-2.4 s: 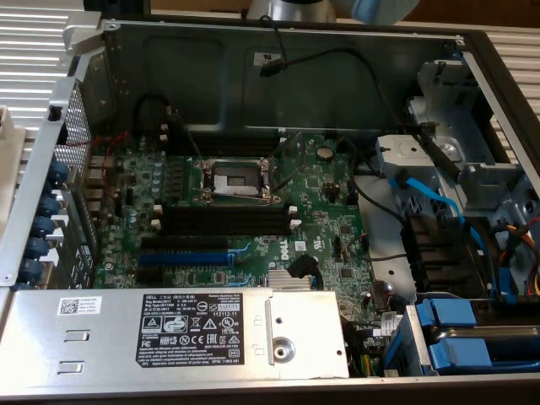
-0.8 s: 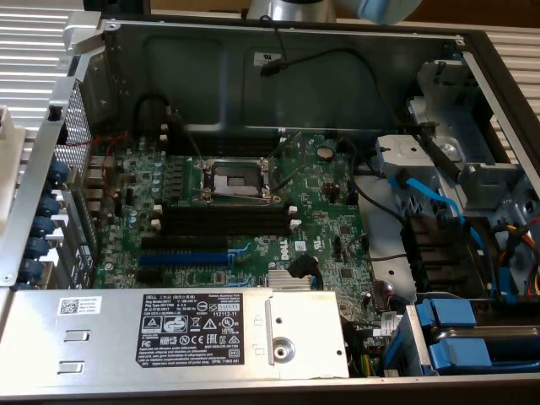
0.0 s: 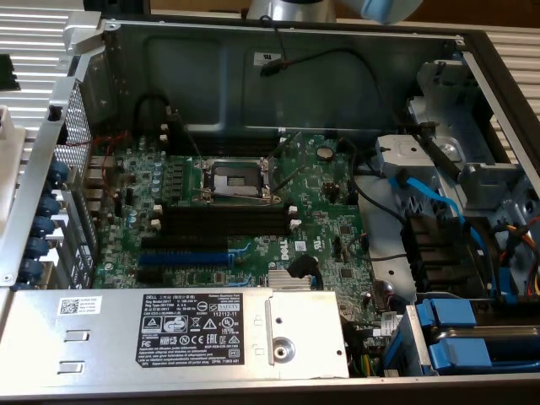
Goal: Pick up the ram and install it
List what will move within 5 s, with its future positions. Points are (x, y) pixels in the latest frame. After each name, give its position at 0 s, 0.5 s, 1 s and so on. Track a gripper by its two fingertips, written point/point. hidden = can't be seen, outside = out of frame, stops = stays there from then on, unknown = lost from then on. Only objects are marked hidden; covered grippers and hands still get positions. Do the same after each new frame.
green RAM stick: (0, 73) (0, 71) (0, 68) (0, 66) (13, 63) (36, 60) (58, 57) (81, 54) (105, 54) (130, 54) (154, 54)
gripper: outside outside outside outside (6, 56)/(5, 60) (30, 53)/(29, 57) (56, 49)/(55, 54) (82, 47)/(82, 51) (112, 45)/(111, 49) (143, 46)/(143, 50) (161, 47)/(161, 51)

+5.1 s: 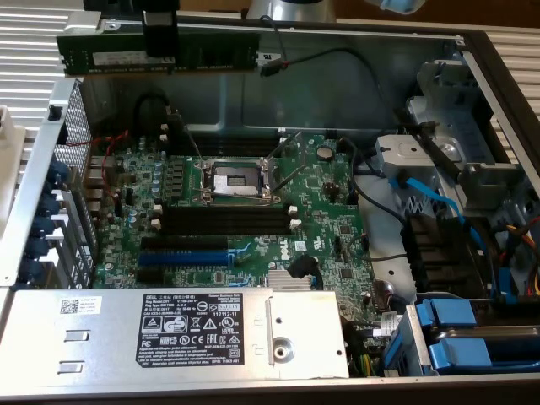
green RAM stick: (159, 54) (166, 52) (173, 49) (181, 46) (191, 42) (203, 39) (210, 42) (213, 49) (216, 56) (219, 63) (222, 69)
gripper: (164, 47)/(164, 51) (171, 45)/(171, 49) (177, 42)/(177, 46) (185, 38)/(185, 42) (195, 35)/(195, 38) (208, 32)/(208, 35) (216, 32)/(216, 35) (217, 37)/(217, 41) (219, 47)/(219, 50) (220, 59)/(220, 63) (222, 58)/(222, 62)

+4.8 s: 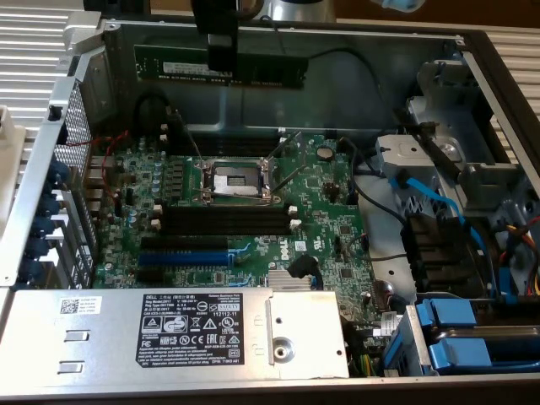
green RAM stick: (221, 68) (223, 71) (225, 75) (227, 78) (224, 82) (224, 82) (224, 84) (224, 89) (222, 100) (222, 106) (223, 109)
gripper: (222, 63)/(222, 67) (223, 58)/(223, 61) (229, 62)/(229, 66) (229, 72)/(229, 76) (225, 77)/(225, 80) (225, 77)/(225, 80) (225, 77)/(225, 80) (225, 83)/(225, 87) (223, 92)/(223, 96) (223, 101)/(223, 104) (223, 102)/(223, 106)

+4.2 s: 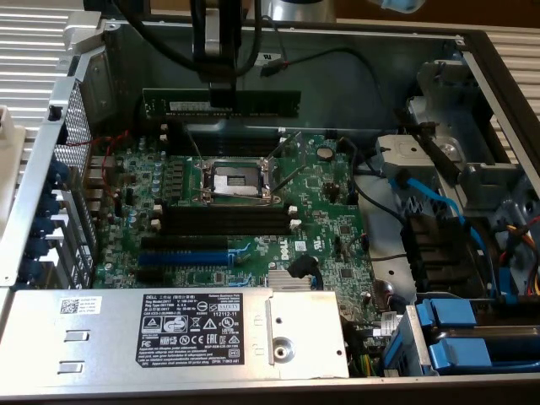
green RAM stick: (221, 104) (222, 107) (224, 111) (225, 118) (225, 129) (226, 139) (227, 148) (228, 154) (228, 159) (227, 164) (226, 171)
gripper: (223, 97)/(223, 101) (223, 101)/(222, 105) (226, 103)/(225, 106) (226, 115)/(226, 119) (226, 124)/(226, 128) (227, 134)/(227, 138) (231, 144)/(231, 148) (230, 150)/(230, 154) (230, 156)/(230, 160) (228, 160)/(228, 164) (227, 168)/(228, 172)

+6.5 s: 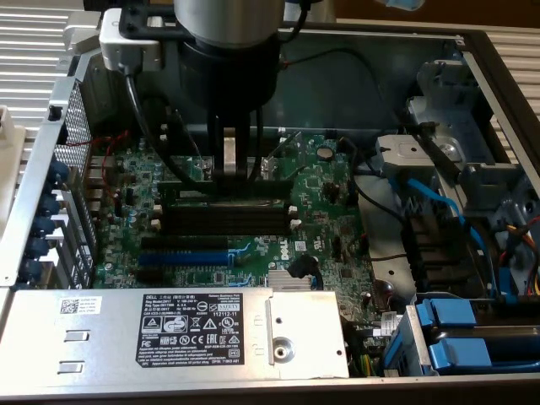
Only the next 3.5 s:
green RAM stick: (225, 191) (226, 194) (227, 198) (228, 200) (228, 202) (228, 204) stops
gripper: (226, 187)/(226, 191) (228, 191)/(229, 195) (229, 194)/(229, 198) (229, 196)/(229, 200) (229, 198)/(229, 202) (229, 201)/(229, 205) stops

